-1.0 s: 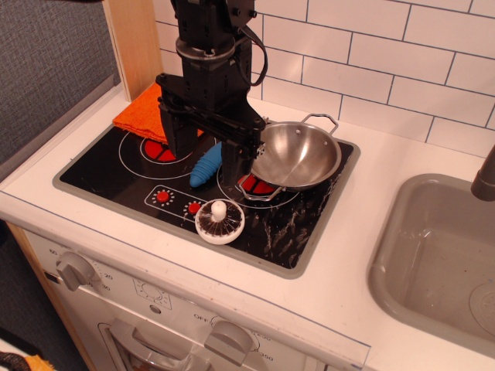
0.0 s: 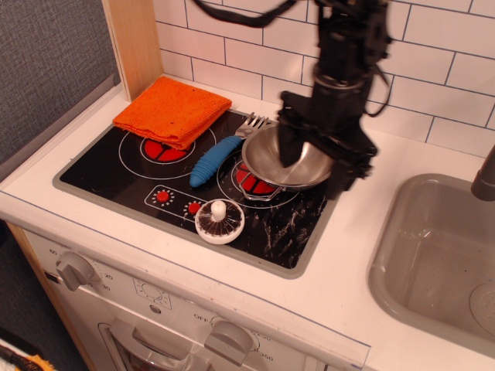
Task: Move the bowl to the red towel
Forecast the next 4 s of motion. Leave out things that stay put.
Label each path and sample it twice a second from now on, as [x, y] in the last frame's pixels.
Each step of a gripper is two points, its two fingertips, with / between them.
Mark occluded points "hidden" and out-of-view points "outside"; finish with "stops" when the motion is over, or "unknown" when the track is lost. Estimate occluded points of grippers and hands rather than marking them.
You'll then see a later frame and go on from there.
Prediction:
steel bowl with two handles: [292, 156] [291, 157] [291, 158] [233, 114] [140, 87] [134, 88] [165, 97] [176, 101] [178, 102]
black robot gripper: [287, 165]/[332, 198] [307, 169]/[338, 194] [317, 175]/[327, 185] [262, 108]/[270, 113] [159, 83]/[168, 88] [151, 81]/[160, 86] [174, 85]/[184, 90] [153, 71]/[189, 85] [152, 77]/[197, 97]

